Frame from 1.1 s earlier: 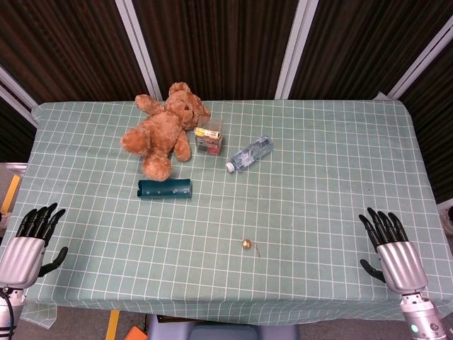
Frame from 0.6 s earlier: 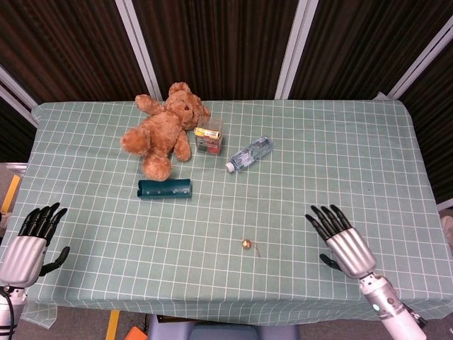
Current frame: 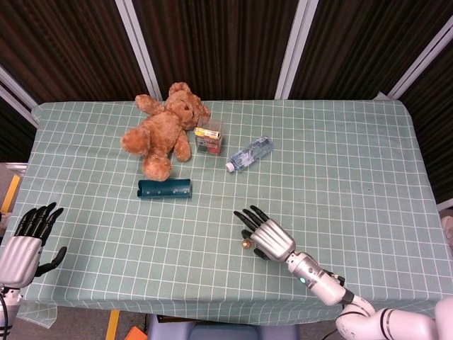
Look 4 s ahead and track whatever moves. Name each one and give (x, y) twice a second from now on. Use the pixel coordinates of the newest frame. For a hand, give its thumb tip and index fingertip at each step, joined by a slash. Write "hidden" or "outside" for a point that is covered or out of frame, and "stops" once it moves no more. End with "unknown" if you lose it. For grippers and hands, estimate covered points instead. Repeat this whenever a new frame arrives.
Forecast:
right robot hand: (255, 251)/(244, 235) (249, 244)/(243, 237) (247, 244)/(244, 239) (248, 242)/(245, 238) (251, 237)/(248, 233) (243, 239)/(241, 235) (243, 240)/(241, 236) (246, 241)/(243, 237) (259, 239)/(240, 214)

